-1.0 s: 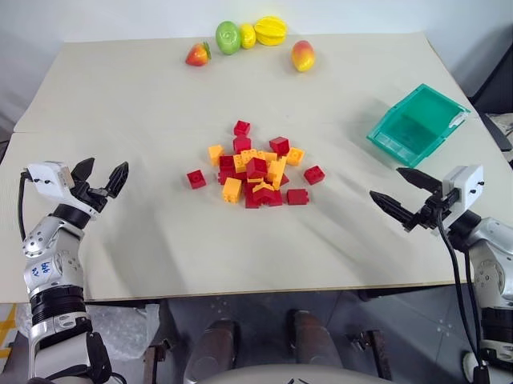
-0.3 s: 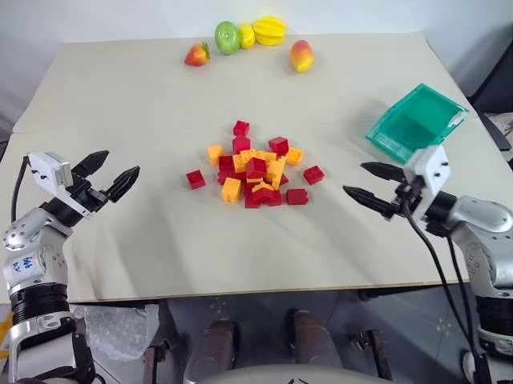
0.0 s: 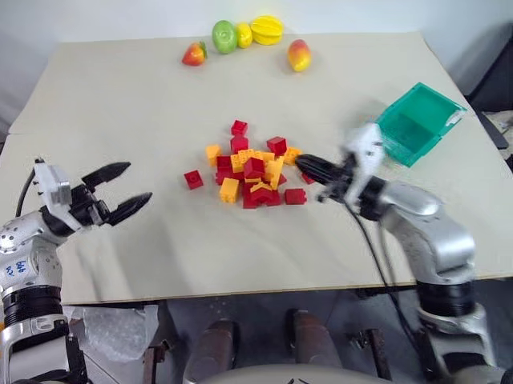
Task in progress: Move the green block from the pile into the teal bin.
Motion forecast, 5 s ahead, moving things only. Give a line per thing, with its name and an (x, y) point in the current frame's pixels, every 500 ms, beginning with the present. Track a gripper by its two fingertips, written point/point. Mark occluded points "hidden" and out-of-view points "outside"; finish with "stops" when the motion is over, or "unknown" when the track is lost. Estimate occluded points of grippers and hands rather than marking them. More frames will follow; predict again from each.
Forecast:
green block: hidden hidden (248, 166) (255, 168) (254, 168) (253, 169) (248, 169) (250, 163) (259, 147) (410, 88) (390, 126)
red-yellow toy mango: (299, 55) (286, 54) (286, 54) (295, 54) (294, 54) (292, 54) (288, 53) stops
joined red and yellow block: (261, 192) hidden (256, 198) (265, 221) (263, 219) (261, 217) stops
small red block: (311, 174) (303, 172) hidden (329, 178) (328, 178) (327, 178) hidden hidden (323, 177) stops
small red block: (277, 146) (268, 145) (274, 133) (283, 133) (282, 132) (281, 132) (278, 132) stops
small yellow block: (292, 156) (282, 155) (298, 151) (305, 152) (305, 152) (304, 151) hidden (298, 150) hidden (302, 150) (301, 150)
left gripper: (131, 163)/(152, 194) (151, 181)/(165, 216) (153, 182)/(169, 217) (157, 180)/(174, 215) (156, 179)/(173, 214) (156, 178)/(172, 213) (158, 179)/(176, 215) (162, 180)/(180, 215) (166, 174)/(184, 209) (216, 140)/(237, 174) (267, 112)/(285, 147)
right gripper: (295, 162)/(298, 158) (209, 165)/(212, 162) (250, 170)/(253, 166) (242, 170)/(245, 166) (269, 175)/(280, 161) (297, 181)/(315, 156) (245, 171)/(269, 149) (242, 166)/(259, 155) (248, 148)/(265, 142) (401, 96)/(417, 86) (392, 113)/(425, 100)

